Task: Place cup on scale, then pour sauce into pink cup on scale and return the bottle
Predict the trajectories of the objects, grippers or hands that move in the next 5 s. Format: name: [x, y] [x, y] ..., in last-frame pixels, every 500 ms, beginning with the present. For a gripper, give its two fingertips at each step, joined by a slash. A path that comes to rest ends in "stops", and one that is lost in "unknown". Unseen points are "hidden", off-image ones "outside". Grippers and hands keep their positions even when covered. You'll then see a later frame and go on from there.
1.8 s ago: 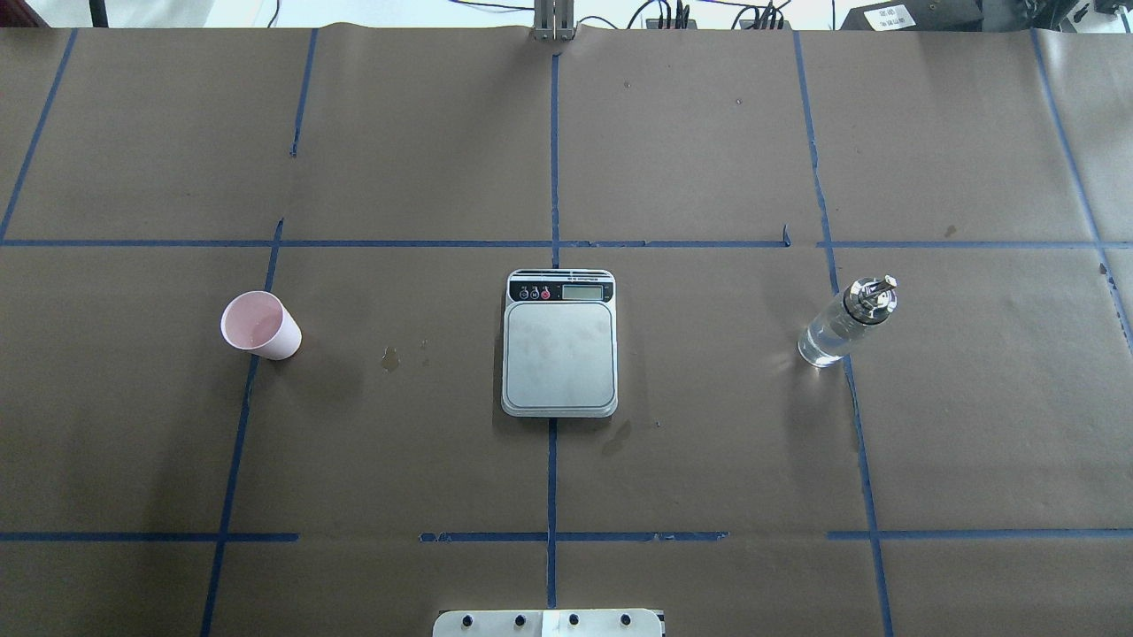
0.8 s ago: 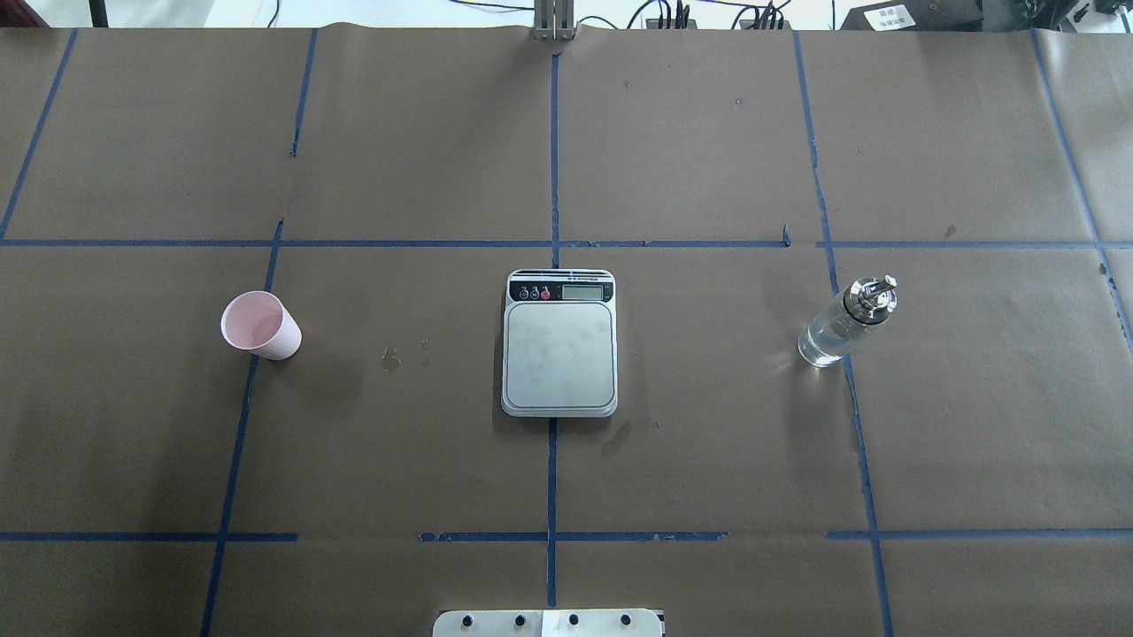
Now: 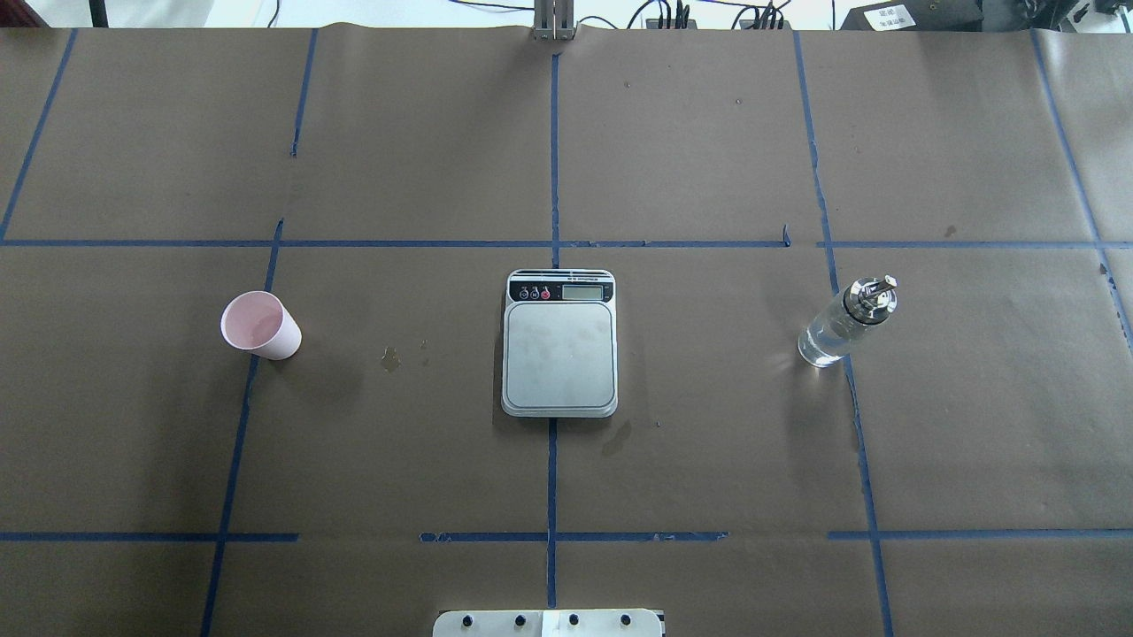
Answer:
pink cup: [262, 326] [262, 326] [262, 326] [262, 326] [262, 326] [262, 326] [262, 326] [271, 313] [323, 277] [442, 254] [539, 270]
robot's left gripper: outside outside outside [86, 205]/[140, 213] [167, 264]/[220, 262] [205, 290]/[241, 288] [223, 310]/[255, 309] [242, 309]/[244, 309] [288, 278]/[290, 278] [413, 241]/[415, 241] [509, 270]/[511, 269]

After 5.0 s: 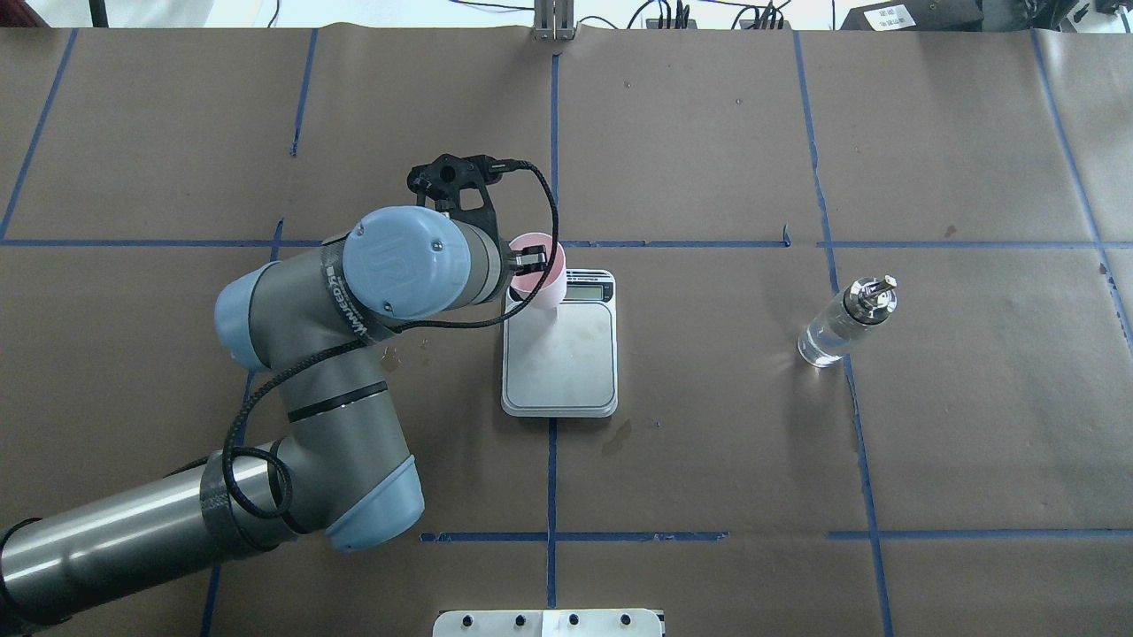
pink cup: [538, 269] [546, 287] [554, 306] stops
robot's left gripper: [507, 268]/[509, 268] [528, 291]/[530, 291] [533, 307]/[535, 307] [526, 314]/[536, 313] [509, 311]/[562, 312] [406, 250]/[476, 265] [164, 130]/[229, 168] outside outside outside outside
robot's right gripper: outside outside outside outside outside outside [1057, 171]/[1124, 167] [991, 191]/[1059, 192] [932, 243]/[1004, 245] [869, 318]/[947, 317] [823, 359]/[899, 354]

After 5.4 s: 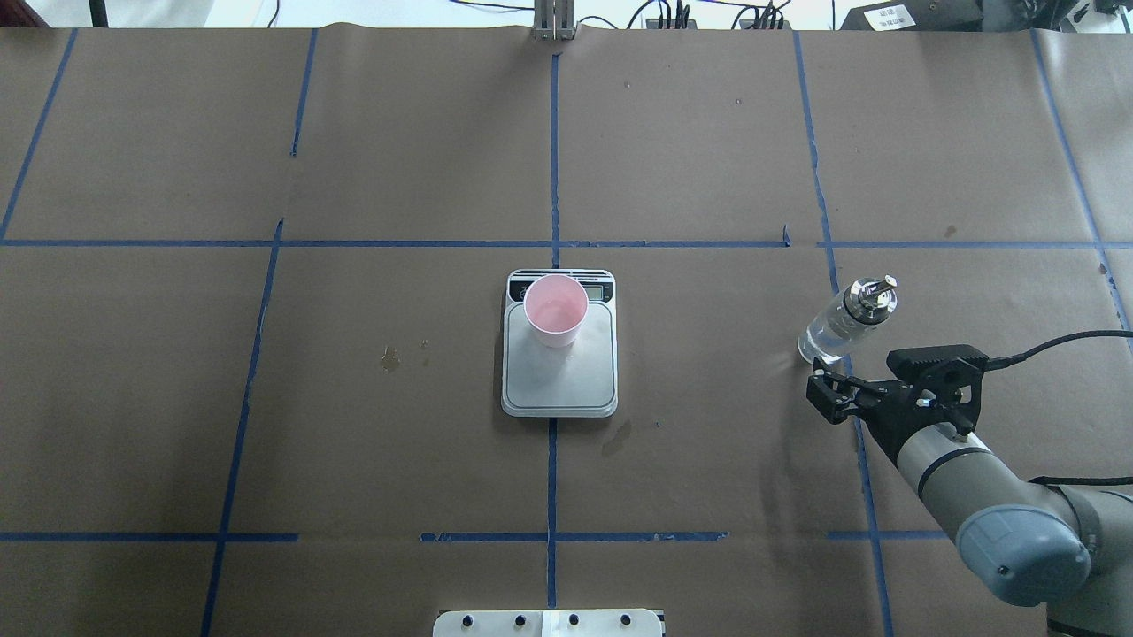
clear glass bottle with metal spout: [846, 322] [846, 322] [846, 322] [846, 322] [846, 322] [846, 322] [848, 319] [849, 315] [838, 294] [834, 286] [809, 281]
robot's right gripper: [816, 361]/[885, 356] [789, 353]/[854, 348] [794, 342]/[861, 336] [800, 331]/[867, 326] [806, 317]/[874, 313] [809, 310]/[877, 307] [816, 304]/[865, 302] [817, 296]/[866, 294] [801, 276]/[853, 269] [797, 265]/[849, 258] [774, 261]/[826, 252]

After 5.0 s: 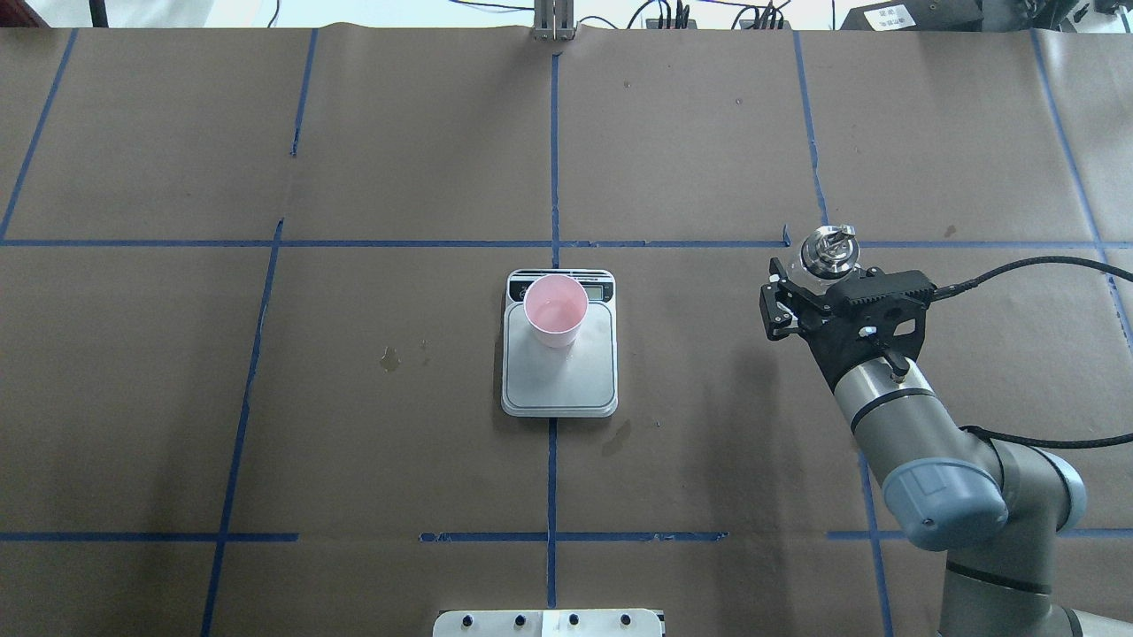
clear glass bottle with metal spout: [811, 281] [775, 274] [741, 265] [723, 259] [709, 252] [693, 244] stops
robot's right gripper: [775, 261]/[827, 253] [748, 262]/[799, 243] [712, 261]/[756, 233] [701, 255]/[731, 222] [687, 252]/[705, 219] [676, 246]/[681, 213] [684, 237]/[678, 205] stops

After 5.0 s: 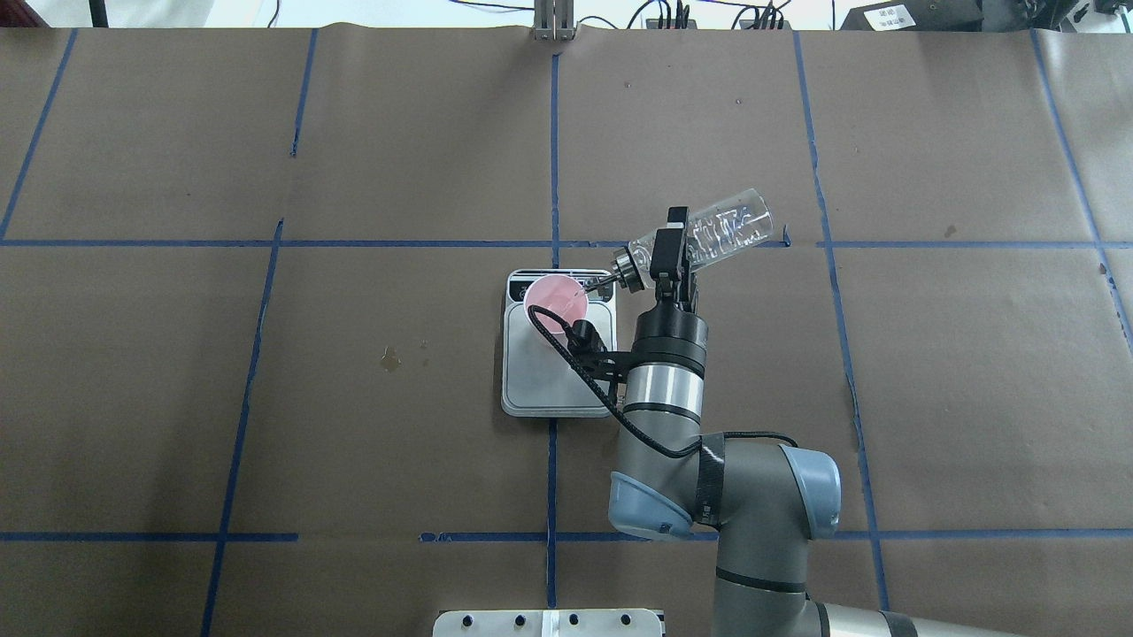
clear glass bottle with metal spout: [694, 237] [687, 244] [673, 266] [704, 278] [736, 291] [768, 303] [804, 312] [834, 314] [845, 317] stops
robot's right gripper: [685, 240]/[679, 209] [672, 247]/[677, 215] [652, 261]/[678, 230] [648, 265]/[694, 242] [658, 255]/[710, 241] [722, 278]/[772, 266] [773, 296]/[820, 287] [815, 299]/[862, 291] stops

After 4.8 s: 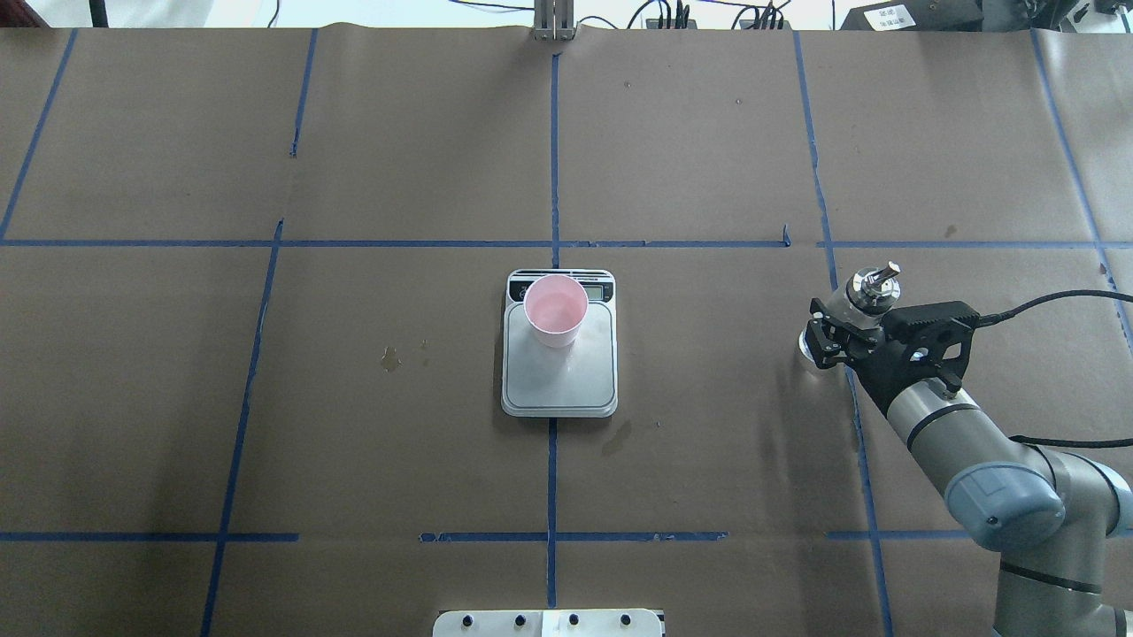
robot's right gripper: [814, 302]/[860, 296] [814, 302]/[861, 296] [816, 302]/[862, 296] [812, 302]/[868, 296] [810, 303]/[876, 295] [808, 311]/[874, 302] [801, 326]/[868, 316] [804, 335]/[871, 325] [807, 354]/[874, 343] [831, 379]/[897, 366] [889, 388]/[955, 372]

